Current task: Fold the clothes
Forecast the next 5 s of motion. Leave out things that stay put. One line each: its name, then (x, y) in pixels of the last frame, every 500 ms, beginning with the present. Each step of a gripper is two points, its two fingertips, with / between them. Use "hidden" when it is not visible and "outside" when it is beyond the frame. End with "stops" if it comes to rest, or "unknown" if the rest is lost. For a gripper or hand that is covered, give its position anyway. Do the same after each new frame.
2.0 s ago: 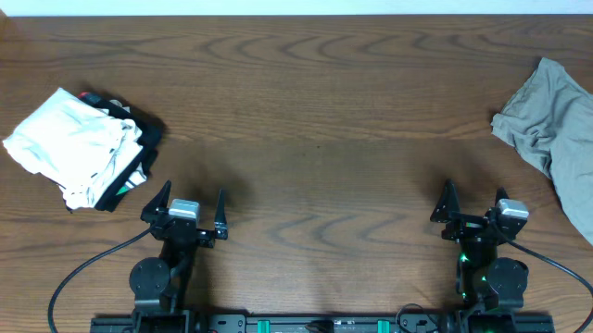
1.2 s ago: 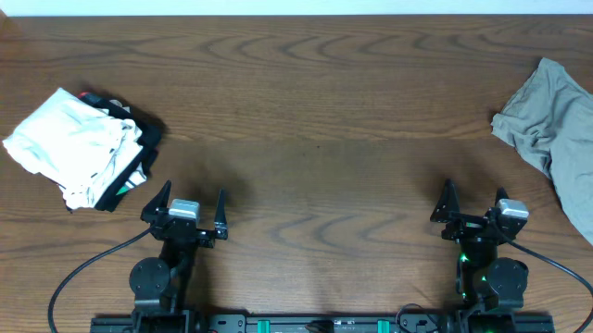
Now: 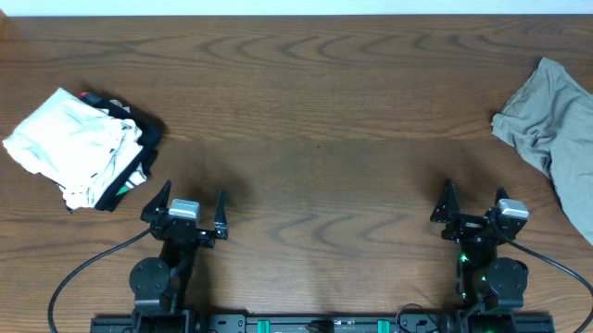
robot's left gripper: (172, 183)/(222, 192) (172, 183)/(222, 192) (172, 183)/(222, 192) (173, 184)/(222, 191) (173, 179)/(221, 183) (178, 172)/(225, 173) (191, 179)/(234, 179) stops
robot's right gripper: (449, 181)/(496, 189) (448, 181)/(496, 190) (448, 181)/(496, 190) (445, 182)/(492, 189) (454, 183)/(503, 192) (450, 175)/(502, 186) (472, 153)/(521, 167) (536, 173)/(579, 193) (528, 176)/(533, 178) (434, 139)/(449, 143) (509, 140)/(545, 147)

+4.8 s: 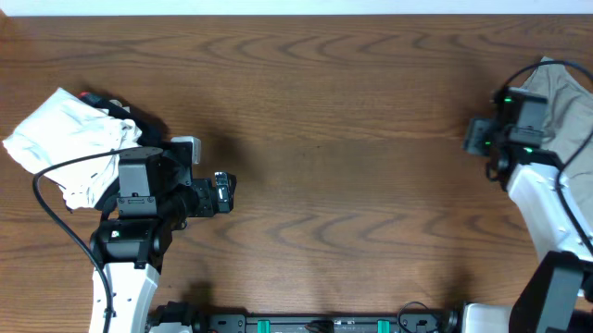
khaki green shorts: (562, 137) (562, 137) (562, 137) (489, 130) (417, 123) (402, 122) (402, 122) (379, 130) (351, 139) (342, 134) (340, 143)
robot's left gripper: (191, 179)/(235, 179) (191, 179)/(235, 179) (191, 179)/(235, 179) (191, 178)/(235, 179) (191, 178)/(234, 178) (191, 177)/(234, 178) (191, 178)/(234, 178) (191, 178)/(234, 178) (191, 179)/(235, 178) (216, 182)/(254, 183) (217, 183)/(255, 184)
robot's right gripper: (476, 128)/(508, 134) (546, 159)/(582, 169) (555, 167)/(555, 167) (429, 118)/(430, 119) (385, 97)/(404, 99) (479, 155)/(514, 171) (473, 176)/(482, 180) (406, 176)/(406, 176) (359, 182)/(359, 182) (334, 160)/(334, 160) (349, 240)/(356, 242)

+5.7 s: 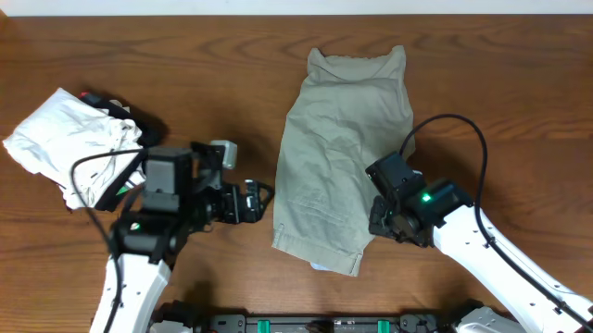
khaki green shorts: (340, 159) (345, 160) (356, 161) (323, 165) (323, 165) (323, 165) (338, 173) (361, 180) stops
robot's left gripper: (237, 186)/(274, 191) (267, 203)/(302, 200) (311, 223)/(313, 222) (233, 175)/(248, 168) (256, 194)/(275, 184) (285, 226)/(310, 222) (286, 229)/(316, 223) (271, 186)/(298, 178) (242, 183)/(279, 177) (214, 189)/(254, 181) (229, 200)/(266, 190)
robot's right gripper: (377, 222)/(397, 227) (381, 221)/(401, 226) (386, 219)/(405, 225) (383, 186)/(403, 192) (377, 126)/(399, 129) (364, 128)/(386, 128) (400, 166)/(423, 169) (408, 200)/(441, 211) (404, 195)/(437, 210) (462, 156)/(503, 181) (459, 167)/(497, 190)

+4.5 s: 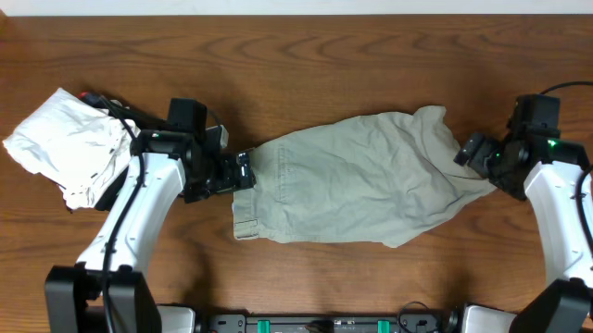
khaki green shorts: (359, 179) (359, 179) (362, 180) (378, 187) (375, 195) (375, 195) (373, 196) (391, 197) (412, 198) (401, 199) (397, 200)
robot's left gripper: (214, 189)/(254, 181) (229, 200)/(266, 190) (245, 205)/(259, 201) (253, 204)/(259, 202) (248, 204)/(256, 202) (243, 206)/(267, 199) (243, 206)/(267, 199) (243, 206)/(267, 199) (243, 206)/(267, 199) (241, 205)/(270, 197) (234, 166)/(271, 160)
robot's right gripper: (462, 156)/(503, 181) (459, 167)/(497, 190) (461, 180)/(461, 180) (517, 183)/(524, 191) (525, 178)/(548, 204) (474, 145)/(502, 163) (450, 151)/(457, 155) (480, 168)/(480, 168) (536, 158)/(554, 171) (496, 167)/(513, 178) (471, 201)/(489, 212)

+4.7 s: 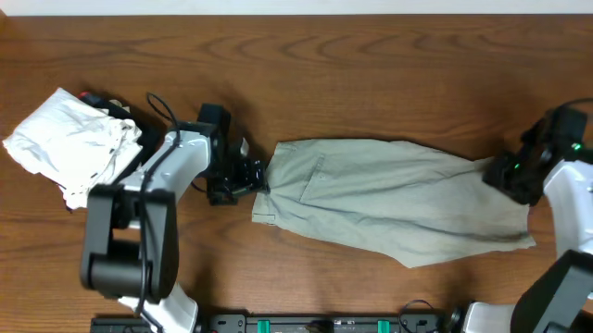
khaki green shorts: (397, 200) (397, 200) (397, 200) (389, 194) (376, 188) (365, 184) stops
robot's left gripper: (237, 197)/(268, 189) (253, 167)/(290, 166) (292, 160)/(327, 167) (291, 150)/(325, 155) (269, 143)/(303, 142) (221, 145)/(262, 140) (209, 182)/(248, 173) (238, 206)/(270, 191) (235, 216)/(266, 196) (228, 221)/(256, 191) (251, 239)/(267, 202)
robot's right gripper: (483, 179)/(499, 189) (470, 203)/(491, 216) (476, 191)/(498, 206) (486, 185)/(509, 200) (484, 163)/(509, 179) (483, 133)/(512, 151) (453, 148)/(484, 160) (451, 151)/(482, 163) (450, 154)/(482, 166) (446, 158)/(477, 170) (446, 158)/(477, 170)

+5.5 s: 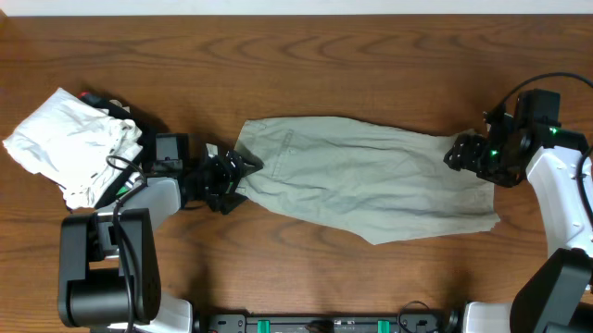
khaki green shorts: (371, 179) (370, 179) (368, 178) (357, 178) (329, 178) (302, 178) (294, 177) (297, 177) (304, 180) (313, 187) (320, 189)
robot's left gripper: (246, 192)/(260, 166) (230, 177)/(248, 154) (230, 171)/(251, 152) (238, 173)/(239, 172) (195, 165)/(195, 165) (160, 147)/(161, 146) (192, 129)/(193, 129) (211, 131)/(212, 131) (224, 142)/(225, 142) (264, 158)/(265, 159) (280, 168)/(281, 168)
robot's right gripper: (446, 158)/(478, 170) (446, 159)/(478, 170) (446, 159)/(478, 171) (446, 160)/(479, 172) (446, 166)/(480, 179) (445, 177)/(478, 190) (432, 173)/(460, 184) (340, 160)/(341, 160) (266, 190)/(267, 190) (261, 195)/(262, 195) (264, 196)/(268, 196)

